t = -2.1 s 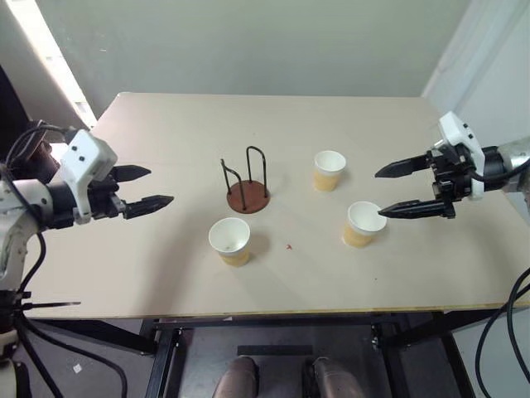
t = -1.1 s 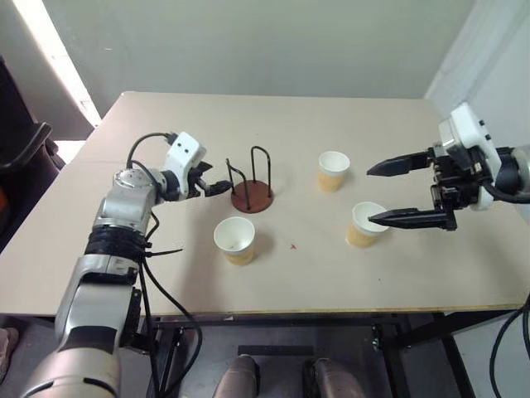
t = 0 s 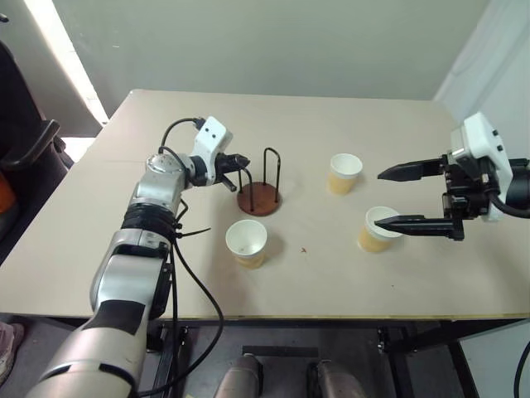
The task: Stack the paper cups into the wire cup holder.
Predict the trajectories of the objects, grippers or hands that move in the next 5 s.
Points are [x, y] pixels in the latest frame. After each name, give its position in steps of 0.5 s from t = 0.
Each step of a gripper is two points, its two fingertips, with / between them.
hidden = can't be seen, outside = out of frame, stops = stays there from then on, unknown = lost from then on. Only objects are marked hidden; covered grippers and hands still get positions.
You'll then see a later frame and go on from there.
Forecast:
wire cup holder with wooden base: [258, 187] [301, 204] [313, 245] [313, 248] [313, 250] [310, 250] [306, 250] stops
yellow paper cup: [380, 229] [380, 229] [380, 229] [380, 229] [380, 229] [374, 216] [369, 199] [347, 182] [321, 202] [311, 229] [307, 242]
yellow paper cup: [344, 173] [344, 174] [344, 174] [344, 174] [344, 174] [339, 174] [335, 173] [332, 172] stops
yellow paper cup: [248, 243] [248, 243] [248, 243] [245, 243] [241, 244] [236, 245] [231, 246] [228, 247] stops
left gripper: [249, 161]/[248, 163] [296, 168]/[296, 171] [312, 210]/[311, 212] [303, 207]/[308, 222] [293, 200]/[304, 231] [263, 193]/[273, 228] [226, 191]/[237, 230] [213, 194]/[223, 234] [217, 196]/[228, 237] [221, 195]/[231, 236] [224, 182]/[239, 221]
right gripper: [377, 177]/[374, 223] [381, 184]/[382, 231] [380, 219]/[383, 264] [382, 217]/[383, 259] [386, 214]/[384, 253] [377, 210]/[374, 236] [373, 203]/[369, 214] [355, 191]/[351, 196] [333, 207]/[328, 216] [317, 211]/[325, 235] [315, 196]/[327, 227]

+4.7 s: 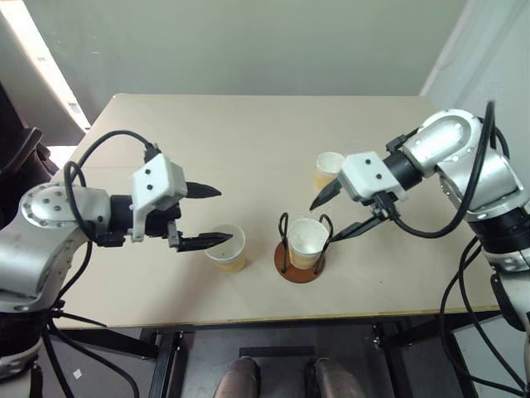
yellow paper cup: [330, 172] [330, 171] [330, 170] [332, 170] [333, 152] [323, 171] [314, 201] [310, 218] [306, 234] stops
left gripper: [222, 194]/[233, 235] [226, 174]/[243, 211] [230, 155]/[254, 187] [223, 154]/[248, 185] [215, 165]/[238, 200] [219, 177]/[237, 215] [224, 184]/[241, 222] [227, 189]/[243, 228] [229, 194]/[246, 233] [231, 201]/[230, 239] [230, 215]/[225, 235]
right gripper: [310, 210]/[327, 241] [318, 188]/[327, 217] [326, 165]/[327, 192] [331, 167]/[331, 180] [337, 160]/[332, 168] [335, 178]/[327, 192] [326, 201]/[326, 219] [317, 212]/[330, 231] [309, 223]/[334, 242] [285, 190]/[298, 224] [285, 172]/[284, 211]

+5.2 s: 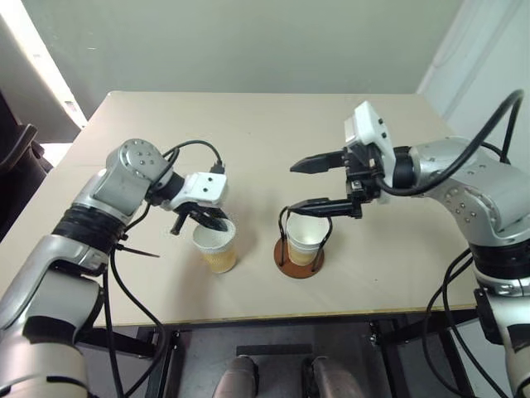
wire cup holder with wooden base: [300, 246] [306, 246] [310, 247] [315, 248] [319, 249] [322, 249] [319, 249] [315, 248] [308, 246] stops
yellow paper cup: [305, 240] [311, 240] [316, 241] [322, 243] [326, 244] [328, 244] [324, 244] [319, 243] [311, 241] stops
yellow paper cup: [307, 235] [313, 235] [318, 235] [323, 236] [328, 237] [330, 238] [327, 237] [320, 237] [313, 236] [309, 236] [308, 236]
yellow paper cup: [215, 245] [224, 178] [268, 175] [307, 197] [318, 208] [330, 228] [328, 231] [321, 230] [313, 229] [310, 229] [309, 230]
left gripper: [229, 221]/[227, 230] [236, 157]/[234, 160] [284, 151]/[282, 157] [326, 173]/[324, 180] [338, 186]/[336, 195] [348, 185]/[327, 211] [297, 196]/[282, 226] [204, 219]/[205, 245] [154, 226]/[166, 251] [139, 232]/[154, 255] [133, 236]/[151, 259]
right gripper: [290, 170]/[287, 209] [354, 187]/[354, 223] [371, 195]/[370, 232] [385, 202]/[383, 243] [390, 206]/[386, 246] [390, 204]/[385, 245] [397, 202]/[391, 237] [409, 199]/[403, 223] [408, 196]/[403, 216] [405, 192]/[400, 212] [403, 188]/[398, 210]

